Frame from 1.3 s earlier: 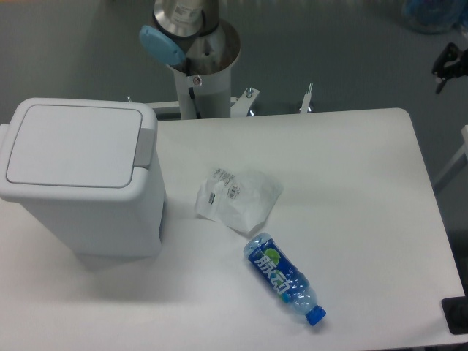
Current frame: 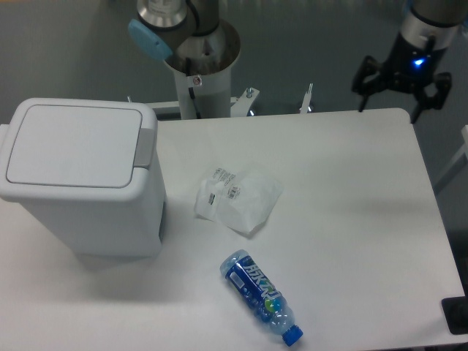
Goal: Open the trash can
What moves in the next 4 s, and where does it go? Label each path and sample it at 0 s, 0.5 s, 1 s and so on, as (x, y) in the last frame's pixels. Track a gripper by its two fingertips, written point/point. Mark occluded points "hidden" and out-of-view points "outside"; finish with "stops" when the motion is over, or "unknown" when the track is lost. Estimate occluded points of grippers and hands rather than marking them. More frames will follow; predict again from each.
blue plastic bottle: (260, 295) (269, 288) (278, 281) (281, 279) (277, 282) (270, 288) (263, 293) (269, 288) (276, 282)
gripper: (409, 121)/(360, 112) (345, 120)/(296, 111) (290, 126)/(241, 126) (238, 142)/(186, 144) (204, 149)/(151, 148) (199, 154)/(148, 152) (199, 158)/(147, 156) (198, 160)/(147, 158) (215, 153)/(159, 151)

